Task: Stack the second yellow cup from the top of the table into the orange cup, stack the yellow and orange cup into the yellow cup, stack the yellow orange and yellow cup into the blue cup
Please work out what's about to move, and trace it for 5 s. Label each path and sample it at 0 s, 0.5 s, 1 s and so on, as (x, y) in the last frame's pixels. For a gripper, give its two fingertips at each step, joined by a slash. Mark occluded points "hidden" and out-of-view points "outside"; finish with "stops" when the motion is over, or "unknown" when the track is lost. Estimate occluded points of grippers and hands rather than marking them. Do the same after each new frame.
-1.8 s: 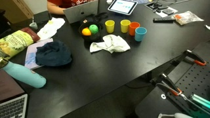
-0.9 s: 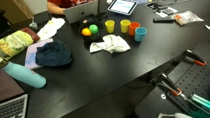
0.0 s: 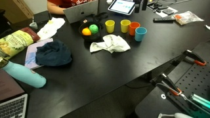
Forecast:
yellow cup: (125, 26) (125, 26) (125, 26) (125, 26) (125, 26) (125, 25) (124, 26) (123, 26) (127, 23) (132, 19) (134, 19)
gripper: (144, 10)/(138, 13) (133, 18)/(125, 20) (129, 20)/(122, 23) (130, 20)/(123, 25) (129, 18)/(122, 24) (129, 20)/(122, 26) (128, 22)/(124, 26) (126, 23)/(126, 24) (129, 16)/(128, 17) (137, 12)/(137, 13) (139, 17)/(138, 17)

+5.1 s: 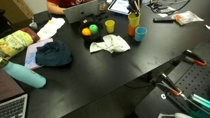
yellow cup: (134, 19) (134, 20) (134, 26) (134, 26) (134, 25) (128, 21) (122, 16) (115, 7) (111, 14) (109, 19) (110, 22)
orange cup: (133, 29) (133, 29) (133, 29) (134, 28) (133, 27) (128, 24) (123, 19) (115, 10) (111, 16) (110, 21) (110, 24)
gripper: (139, 16)/(138, 16) (139, 16)/(138, 17) (139, 19)/(135, 22) (140, 19)/(133, 25) (137, 22)/(135, 24) (133, 21)/(132, 22) (128, 13)/(127, 13) (119, 4)/(119, 4) (115, 12)/(114, 12) (113, 15)/(112, 16) (112, 11)/(108, 14)

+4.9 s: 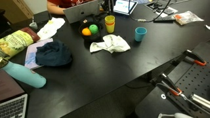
yellow cup: (110, 22) (110, 22) (110, 22) (109, 23) (111, 23) (114, 23) (118, 15) (123, 8) (132, 12) (147, 17) (163, 21)
orange cup: (110, 24) (110, 24) (110, 24) (109, 25) (111, 25) (114, 25) (118, 18) (123, 11) (132, 15) (146, 20) (161, 23)
yellow cup: (110, 26) (110, 26) (110, 26) (109, 27) (111, 27) (114, 27) (118, 20) (123, 14) (131, 18) (145, 23) (160, 27)
gripper: (112, 13)/(109, 15) (115, 12)/(108, 17) (115, 17)/(109, 22) (116, 22)/(111, 26) (116, 24)/(114, 25) (118, 24)/(117, 24) (122, 16)/(121, 16) (127, 9)/(126, 9) (136, 12)/(135, 13) (151, 17)/(150, 18) (167, 22)/(166, 23)

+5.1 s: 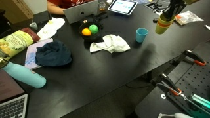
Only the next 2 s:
yellow cup: (165, 21) (161, 10) (148, 14) (146, 22) (145, 26)
orange cup: (163, 24) (159, 14) (146, 18) (144, 25) (143, 29)
yellow cup: (161, 27) (157, 18) (144, 22) (143, 28) (142, 32)
gripper: (169, 22)/(168, 22) (165, 11)/(163, 12) (151, 16)/(150, 16) (148, 22)/(147, 23) (148, 26)/(147, 27)

